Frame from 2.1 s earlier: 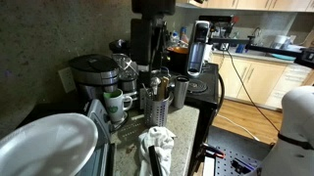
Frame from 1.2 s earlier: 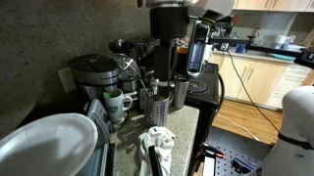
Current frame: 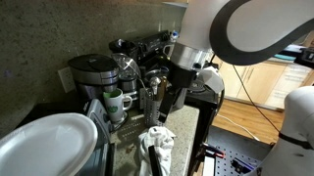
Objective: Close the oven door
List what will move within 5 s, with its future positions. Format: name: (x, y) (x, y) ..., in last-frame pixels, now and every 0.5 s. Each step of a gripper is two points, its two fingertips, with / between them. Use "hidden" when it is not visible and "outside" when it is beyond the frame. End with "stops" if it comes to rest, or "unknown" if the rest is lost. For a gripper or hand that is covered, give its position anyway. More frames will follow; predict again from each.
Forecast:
toaster oven door: (132, 163) (132, 163) (132, 163) (132, 163) (131, 163) (124, 160) (116, 157) (114, 156) (113, 156) (117, 157) (123, 159)
gripper: (169, 107)/(161, 120) (166, 126)/(158, 141) (171, 141)/(163, 159) (170, 151)/(163, 170) (169, 153)/(162, 171) (161, 150)/(154, 166) (137, 135)/(125, 149) (127, 136)/(111, 153) (131, 138)/(117, 155) (135, 132)/(122, 149) (136, 133)/(124, 150)

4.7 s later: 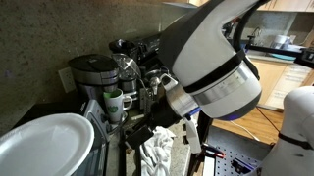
toaster oven door: (119, 157) (124, 159) (109, 156) (96, 154) (92, 154) (92, 154) (95, 154) (107, 155) (111, 155) stops
white plate: (40, 150) (40, 150) (33, 149) (23, 149) (16, 150) stops
gripper: (135, 130)/(123, 147) (134, 136)/(121, 153) (115, 132)/(96, 148) (99, 129)/(76, 145) (92, 125)/(66, 141) (88, 122)/(60, 136) (103, 137)/(80, 154) (119, 135)/(98, 150) (123, 117)/(104, 128) (123, 116)/(104, 128) (132, 113)/(116, 126)

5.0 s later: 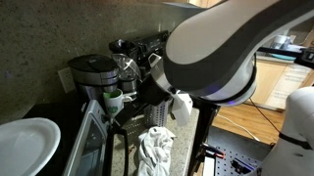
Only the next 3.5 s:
toaster oven door: (111, 155) (111, 155) (111, 155) (111, 155) (105, 155) (91, 154) stops
gripper: (132, 113)/(116, 126) (154, 104)/(143, 115) (168, 108)/(159, 122) (156, 119)/(146, 135) (140, 132)/(127, 150) (128, 138)/(111, 156) (138, 134)/(124, 153) (153, 119)/(141, 137)

